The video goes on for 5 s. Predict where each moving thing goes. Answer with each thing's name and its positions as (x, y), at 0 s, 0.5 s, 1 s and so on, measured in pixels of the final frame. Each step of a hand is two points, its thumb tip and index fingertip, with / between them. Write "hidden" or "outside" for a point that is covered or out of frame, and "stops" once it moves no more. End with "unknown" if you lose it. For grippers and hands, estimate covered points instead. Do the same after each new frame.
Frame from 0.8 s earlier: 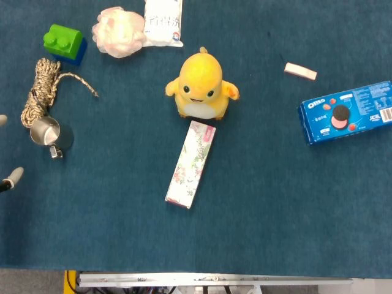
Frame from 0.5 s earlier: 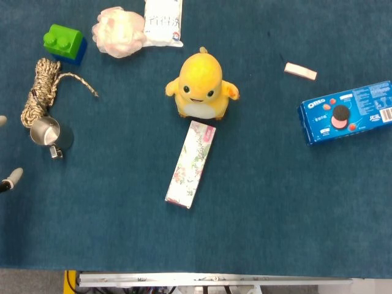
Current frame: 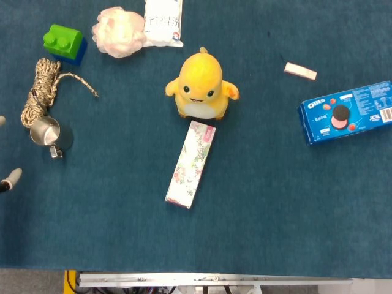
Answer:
left robot hand: (20, 170)/(4, 119) (17, 175)/(1, 123) (15, 176)/(0, 125) (11, 178)/(0, 126) (6, 179)/(0, 128) (3, 180)/(0, 129) (3, 181)/(0, 130) (1, 181)/(0, 129) stops
right robot hand: outside (326, 149)/(311, 82) (230, 144)/(216, 75) (195, 130)/(180, 65) (177, 125)/(161, 63) (173, 125)/(158, 62) (177, 124)/(163, 61) (180, 121)/(166, 59) (181, 122)/(168, 59) (180, 124)/(164, 56) (271, 102)/(247, 31)

